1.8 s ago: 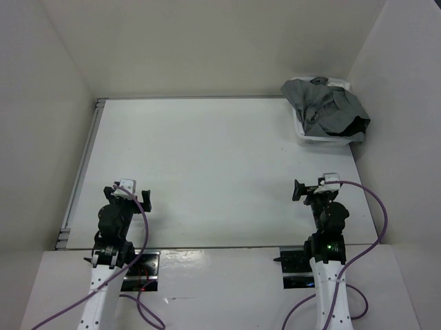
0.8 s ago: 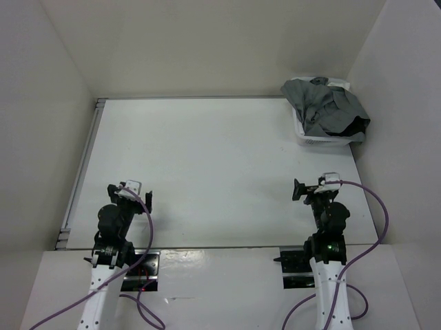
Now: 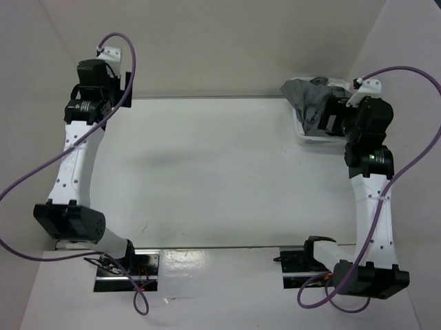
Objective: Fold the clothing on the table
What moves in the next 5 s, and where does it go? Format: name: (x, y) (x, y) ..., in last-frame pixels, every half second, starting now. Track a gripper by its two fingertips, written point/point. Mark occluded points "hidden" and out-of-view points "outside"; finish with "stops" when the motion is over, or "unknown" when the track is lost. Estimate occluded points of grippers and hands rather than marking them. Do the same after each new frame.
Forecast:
grey pleated skirt: (325, 109) (325, 109) (325, 109) (325, 109) (325, 109) (325, 109) (326, 99) (270, 109) (251, 130) (239, 151) (229, 170)
robot's left gripper: (96, 90)/(125, 93) (119, 138)/(143, 142) (120, 147)/(144, 152) (117, 148)/(141, 153) (117, 149)/(141, 155) (117, 149)/(141, 155) (117, 149)/(141, 155) (117, 149)/(141, 156) (110, 154)/(135, 161) (111, 156)/(135, 162) (116, 155)/(140, 162)
robot's right gripper: (324, 111)/(353, 113) (311, 130)/(336, 128) (315, 127)/(337, 119) (316, 127)/(334, 115) (311, 133)/(324, 121) (319, 133)/(319, 133) (336, 79)/(336, 79) (284, 63)/(284, 63) (263, 99)/(263, 99) (219, 130)/(219, 130) (216, 119)/(233, 106)

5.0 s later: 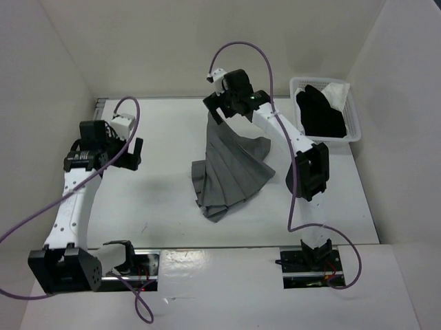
grey pleated skirt: (229, 170) (229, 170) (229, 170) (229, 170) (229, 170) (231, 172) (232, 174) (232, 175) (233, 177) (235, 181) (229, 188)
robot's left gripper: (118, 153)/(141, 160) (165, 111)/(183, 122) (182, 98)/(201, 106) (198, 115)/(213, 118) (211, 127)/(224, 129) (217, 140)/(218, 140) (206, 139)/(206, 139) (184, 133)/(202, 135) (216, 137)/(232, 142) (227, 150)/(242, 157) (217, 160)/(229, 168)
robot's right gripper: (215, 117)/(232, 104) (291, 121)/(315, 112) (314, 144)/(339, 139) (324, 148)/(349, 147) (323, 153)/(346, 153) (322, 154)/(344, 154) (321, 155)/(343, 154) stops

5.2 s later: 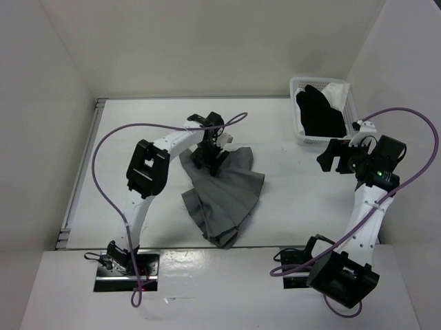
grey pleated skirt: (223, 192) (219, 193) (218, 193) (218, 193) (218, 193) (218, 193) (218, 193) (218, 193) (221, 192) (249, 183) (257, 180)
robot's left gripper: (201, 169)/(214, 177) (193, 146)/(208, 157) (174, 158)/(178, 165) (186, 137)/(193, 151) (129, 129)/(148, 132) (106, 155)/(129, 155) (103, 160)/(127, 159) (104, 162)/(128, 162) stops
robot's right gripper: (319, 157)/(340, 157) (317, 158)/(338, 157) (317, 158)/(338, 156) (311, 159)/(331, 155) (268, 178)/(279, 166) (250, 174)/(259, 160) (251, 178)/(258, 164) (248, 183)/(250, 177) (257, 175)/(257, 175) (290, 156)/(290, 156) (259, 139)/(259, 139)

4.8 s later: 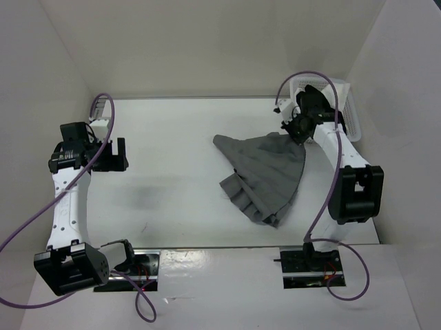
grey pleated skirt: (264, 175) (244, 190) (240, 193) (240, 193) (240, 193) (240, 193) (235, 189) (227, 182) (220, 176) (211, 180) (207, 182)
robot's left gripper: (104, 164)/(128, 164) (105, 166)/(128, 166) (114, 166)/(135, 167) (174, 140)/(189, 143) (196, 158)/(213, 159) (198, 158)/(210, 158) (207, 155)/(207, 155) (213, 145)/(213, 145) (213, 140)/(213, 140) (201, 159)/(201, 159) (197, 164)/(197, 164)
robot's right gripper: (293, 139)/(293, 139) (209, 206)/(207, 198) (250, 155)/(255, 146) (292, 148)/(303, 142) (311, 149)/(324, 146) (309, 152)/(322, 148) (309, 153)/(322, 150) (306, 156)/(319, 153) (290, 160)/(301, 156) (263, 151)/(271, 146) (251, 146)/(258, 142)

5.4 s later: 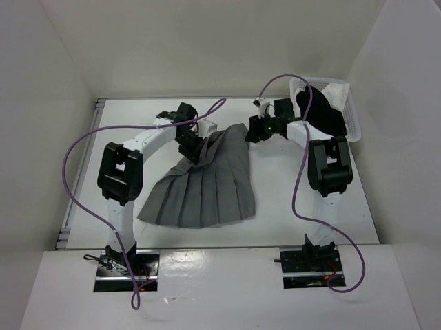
grey pleated skirt: (206, 184) (201, 190) (196, 196) (191, 202) (190, 203) (189, 203) (187, 203) (186, 203) (185, 203) (187, 194) (201, 141)
robot's left gripper: (198, 164)/(198, 164) (197, 164)/(197, 164) (191, 161)/(191, 161) (190, 161)/(190, 161) (190, 161)/(190, 161) (186, 159)/(186, 159) (182, 161)/(182, 161) (179, 160)/(179, 160) (179, 161)/(179, 161) (177, 155)/(177, 155) (158, 104)/(158, 104)
robot's right gripper: (245, 140)/(252, 136) (234, 138)/(240, 135) (240, 153)/(240, 153) (234, 181)/(240, 171) (258, 170)/(269, 163) (253, 182)/(263, 179) (249, 174)/(258, 174) (246, 166)/(255, 167) (239, 168)/(245, 168) (244, 161)/(244, 161) (263, 109)/(264, 109)

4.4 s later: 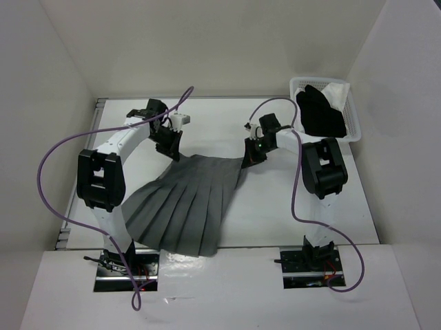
grey pleated skirt: (185, 203) (199, 149) (205, 163) (207, 194) (209, 190) (211, 184) (211, 184) (211, 184) (210, 180) (216, 171) (218, 168)
robot's left gripper: (178, 160)/(178, 160) (159, 102)/(159, 102) (149, 131)/(149, 131) (162, 145)/(162, 145) (172, 146)/(172, 146) (153, 120)/(170, 124) (125, 144)/(146, 147) (117, 157)/(139, 158) (118, 158)/(140, 159) (122, 151)/(143, 152) (161, 131)/(177, 132)
robot's right gripper: (243, 167)/(243, 167) (260, 106)/(261, 106) (267, 142)/(267, 141) (258, 147)/(258, 147) (250, 146)/(250, 146) (250, 128)/(265, 120) (223, 175)/(236, 160) (225, 186)/(241, 174) (228, 184)/(244, 172) (235, 163)/(251, 151) (236, 147)/(253, 135)

